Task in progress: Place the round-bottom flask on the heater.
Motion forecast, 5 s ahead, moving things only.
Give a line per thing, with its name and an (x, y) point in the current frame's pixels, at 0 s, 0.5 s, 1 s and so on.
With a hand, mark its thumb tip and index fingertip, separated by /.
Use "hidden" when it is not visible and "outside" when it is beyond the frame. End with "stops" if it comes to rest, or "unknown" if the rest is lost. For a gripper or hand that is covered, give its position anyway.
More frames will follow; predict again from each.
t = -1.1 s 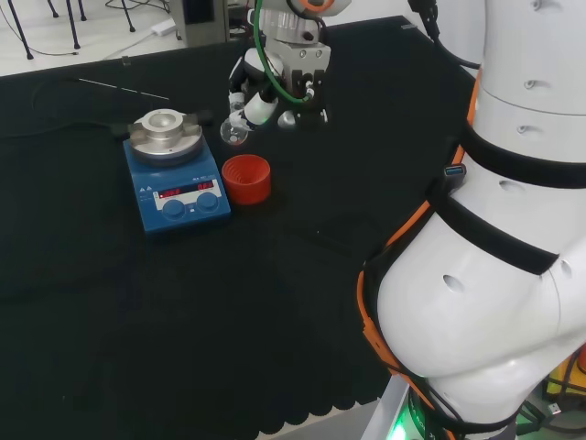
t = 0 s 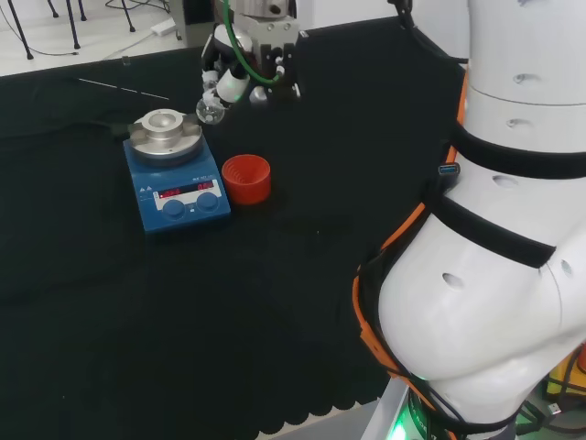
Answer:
clear glass round-bottom flask: (211, 108) (187, 100) (165, 101) (162, 104) (161, 107) (160, 108) (158, 111) (159, 113) stops
robot hand: (219, 99)/(210, 89) (194, 91)/(184, 81) (171, 92)/(160, 82) (168, 94)/(157, 86) (166, 96)/(155, 88) (166, 97)/(155, 90) (164, 99)/(153, 92) (164, 101)/(153, 93) stops

